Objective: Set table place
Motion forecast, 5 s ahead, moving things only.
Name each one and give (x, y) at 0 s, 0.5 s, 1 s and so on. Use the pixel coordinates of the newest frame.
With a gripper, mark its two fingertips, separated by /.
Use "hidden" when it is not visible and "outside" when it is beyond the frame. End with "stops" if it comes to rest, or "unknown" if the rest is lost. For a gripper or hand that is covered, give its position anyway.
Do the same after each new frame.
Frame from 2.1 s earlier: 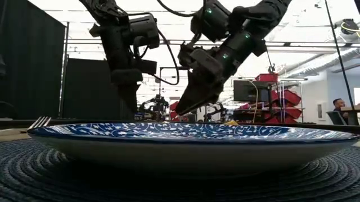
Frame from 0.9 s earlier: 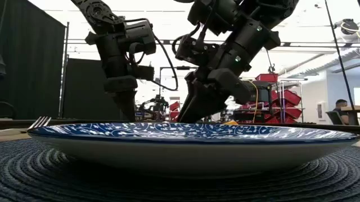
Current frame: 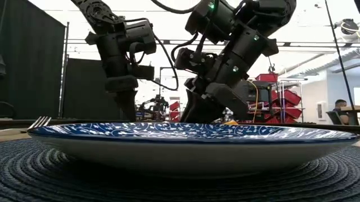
yellow cloth napkin: (183, 125) (183, 125) (183, 125) (182, 121) (181, 118) (180, 117) (180, 115) (185, 105) (189, 90) (190, 84) (201, 91)
left gripper: (133, 122)/(135, 121) (134, 122)/(136, 121) (134, 122)/(136, 121) (132, 122)/(137, 120) (130, 127)/(137, 123) (131, 130)/(137, 127) (138, 125)/(142, 124) (149, 102)/(151, 100) (146, 70)/(148, 68) (154, 47)/(156, 46) (174, 62)/(176, 61)
right gripper: (184, 132)/(179, 125) (185, 132)/(181, 125) (181, 127)/(179, 124) (184, 116)/(182, 114) (187, 111)/(185, 108) (187, 110)/(184, 107) (187, 103)/(185, 100) (196, 75)/(194, 72) (199, 48)/(196, 45) (215, 44)/(213, 42) (235, 57)/(233, 55)

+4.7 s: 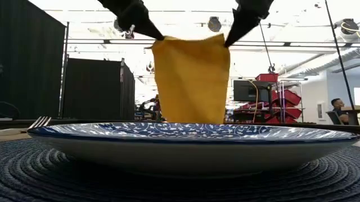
yellow cloth napkin: (191, 83) (208, 97) (213, 105) (217, 109) (221, 111) (222, 122) (222, 125) (222, 125) (224, 124) (228, 124) (230, 124)
left gripper: (161, 40)/(164, 38) (182, 77)/(183, 76) (190, 84)/(192, 82) (197, 88)/(199, 86) (203, 90)/(205, 89) (204, 88)/(206, 86) (197, 105)/(201, 101) (198, 107)/(202, 103) (200, 107)/(205, 103) (200, 108)/(206, 105) (200, 109)/(205, 106)
right gripper: (227, 48)/(224, 45) (240, 63)/(238, 62) (245, 85)/(243, 84) (249, 95)/(247, 94) (252, 97)/(250, 96) (260, 99)/(257, 96) (254, 111)/(250, 109) (250, 119)/(247, 117) (249, 123)/(247, 122) (249, 126)/(246, 124) (248, 110)/(245, 109)

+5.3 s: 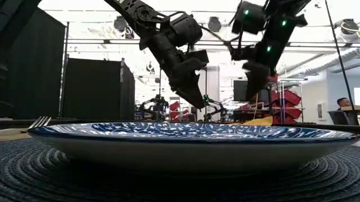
yellow cloth napkin: (232, 125) (232, 125) (232, 125) (232, 125) (232, 125) (232, 125) (229, 123) (223, 122) stops
left gripper: (200, 109)/(205, 107) (173, 122)/(177, 119) (170, 123)/(174, 121) (168, 125)/(172, 122) (168, 127)/(172, 125) (168, 130)/(172, 128) (171, 125)/(174, 124) (176, 113)/(178, 112) stops
right gripper: (248, 101)/(245, 99) (233, 86)/(230, 84) (229, 109)/(225, 106) (231, 126)/(228, 123) (233, 129)/(230, 126) (234, 130)/(231, 127) (234, 125)/(231, 123) (231, 114)/(225, 112) (229, 120)/(219, 116) (231, 130)/(221, 126) (232, 131)/(224, 127)

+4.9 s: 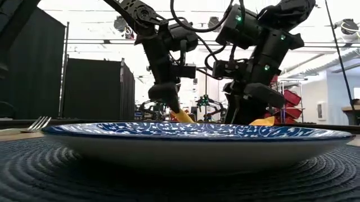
yellow cloth napkin: (223, 124) (224, 123) (227, 112) (227, 90) (224, 54) (231, 73) (232, 101) (234, 110) (238, 112) (238, 116) (237, 118)
left gripper: (177, 113)/(179, 112) (177, 113)/(179, 112) (180, 97)/(182, 95) (180, 67)/(182, 65) (174, 22)/(177, 20) (179, 35)/(182, 33) (189, 71)/(191, 69) (190, 95)/(193, 94) (192, 104)/(195, 103) (197, 105)/(199, 103) (198, 105)/(201, 103)
right gripper: (232, 131)/(223, 127) (232, 130)/(228, 127) (230, 97)/(227, 95) (229, 54)/(226, 52) (235, 1)/(232, 0) (246, 23)/(244, 21) (245, 68)/(242, 66) (252, 91)/(249, 89) (259, 93)/(256, 91) (272, 109)/(269, 108) (273, 106)/(269, 104)

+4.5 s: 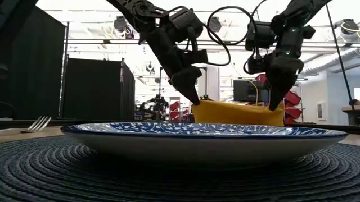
yellow cloth napkin: (238, 116) (237, 118) (237, 120) (240, 122) (240, 122) (241, 122) (245, 121) (249, 120) (254, 120) (251, 121) (250, 123)
left gripper: (197, 105)/(200, 103) (198, 105)/(201, 103) (199, 105)/(202, 104) (200, 118)/(203, 116) (200, 120)/(203, 118) (202, 120)/(205, 118) (202, 120)/(205, 118) (202, 121)/(205, 119) (202, 122)/(205, 120) (207, 120)/(210, 118) (210, 121)/(213, 120)
right gripper: (273, 111)/(270, 109) (273, 106)/(269, 104) (272, 101)/(268, 99) (266, 99)/(262, 97) (278, 117)/(271, 114) (280, 123)/(274, 122) (281, 120)/(276, 119) (282, 116)/(277, 114) (283, 112)/(279, 110) (280, 108)/(274, 106) (281, 107)/(275, 105)

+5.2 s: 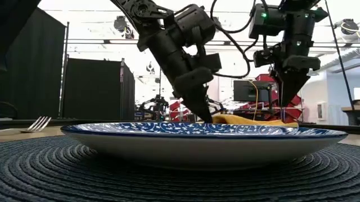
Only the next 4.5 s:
left gripper: (209, 125)/(212, 123) (210, 129)/(213, 127) (210, 130)/(214, 128) (210, 130)/(214, 128) (209, 130)/(213, 128) (209, 130)/(213, 128) (209, 130)/(213, 128) (211, 127)/(214, 126) (211, 122)/(214, 120) (213, 119)/(217, 117)
right gripper: (284, 108)/(280, 106) (284, 108)/(281, 107) (289, 118)/(283, 116) (295, 130)/(285, 127) (295, 130)/(289, 127) (297, 127)/(294, 125) (303, 124)/(298, 121) (302, 122)/(293, 117) (282, 117)/(276, 114) (276, 117)/(272, 114)

